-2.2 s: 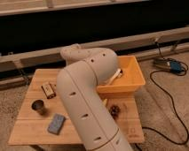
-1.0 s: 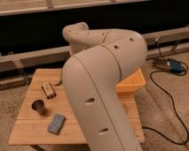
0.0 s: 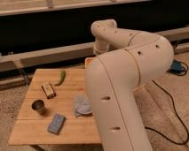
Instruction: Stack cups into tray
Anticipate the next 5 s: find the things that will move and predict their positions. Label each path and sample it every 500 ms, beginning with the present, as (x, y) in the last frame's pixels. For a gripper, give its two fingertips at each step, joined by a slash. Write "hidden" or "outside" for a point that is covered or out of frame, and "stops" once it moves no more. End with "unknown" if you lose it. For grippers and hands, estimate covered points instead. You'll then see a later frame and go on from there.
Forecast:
robot's right gripper: (97, 63)/(97, 62) (103, 64)/(103, 63) (102, 68)/(107, 61) (100, 72)/(107, 60) (98, 73)/(105, 60) (89, 77)/(94, 62) (71, 83)/(77, 67) (52, 93)/(60, 76) (43, 99)/(51, 83) (41, 101)/(49, 85) (38, 102)/(47, 86)

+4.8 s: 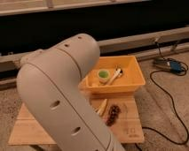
robot's right gripper: (39, 101)/(47, 85) (38, 103)/(46, 88) (36, 105)/(45, 89) (38, 103)/(42, 95) (40, 100)/(41, 97) (43, 99)/(45, 96) (57, 90)/(59, 87) (74, 78)/(76, 75) (93, 69)/(95, 66) (102, 64)/(104, 61) (101, 66)/(103, 63)

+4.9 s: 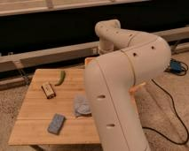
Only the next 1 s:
robot's right gripper: (101, 65)/(103, 62) (99, 71)/(105, 63) (98, 72)/(106, 60)

